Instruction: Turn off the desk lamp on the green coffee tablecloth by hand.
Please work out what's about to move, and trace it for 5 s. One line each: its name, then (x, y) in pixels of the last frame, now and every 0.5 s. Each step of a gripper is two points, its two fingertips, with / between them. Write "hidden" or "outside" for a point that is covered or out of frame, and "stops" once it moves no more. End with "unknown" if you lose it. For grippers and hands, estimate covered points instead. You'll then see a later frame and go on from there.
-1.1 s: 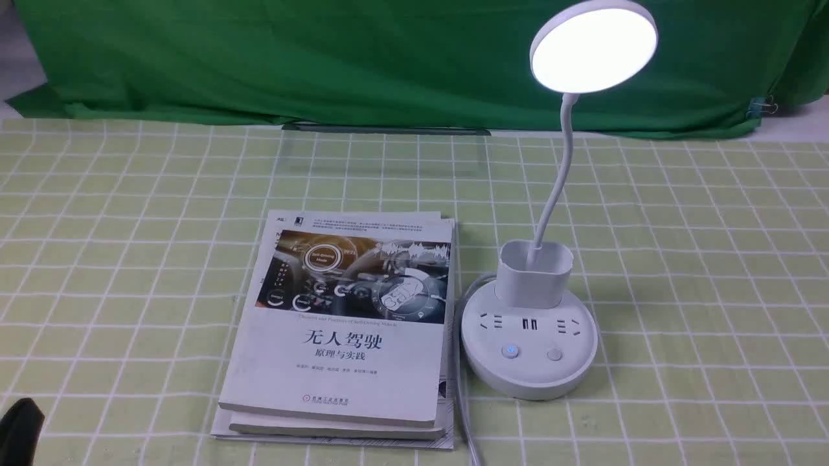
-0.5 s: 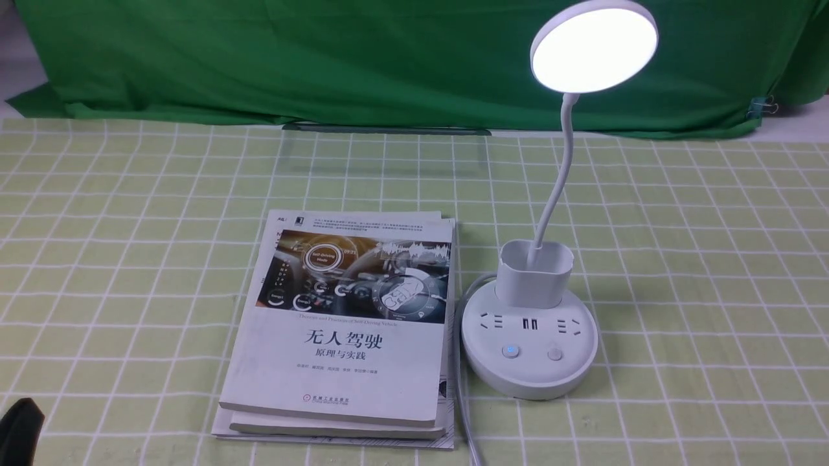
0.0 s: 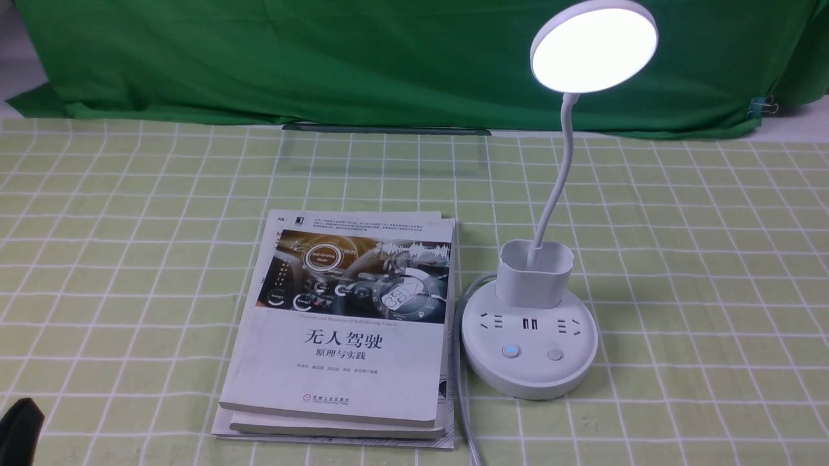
robot's right gripper: outside outside outside outside (691, 334)/(695, 333) (548, 296)/(552, 295) (539, 319)/(543, 317) (552, 294)/(556, 292) (537, 317)/(541, 315) (550, 284)/(554, 282) (605, 301)/(610, 299)

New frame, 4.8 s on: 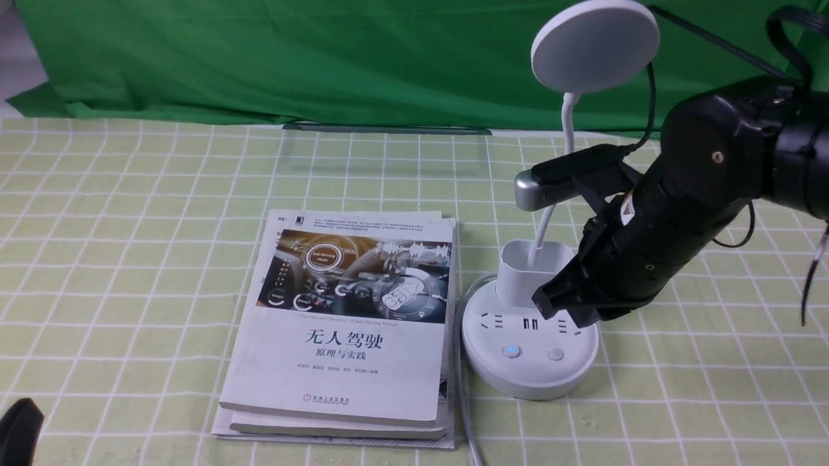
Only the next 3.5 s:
robot's right gripper: (561, 277)/(565, 275) (682, 346)/(687, 343) (746, 300)/(751, 297) outside outside outside stops

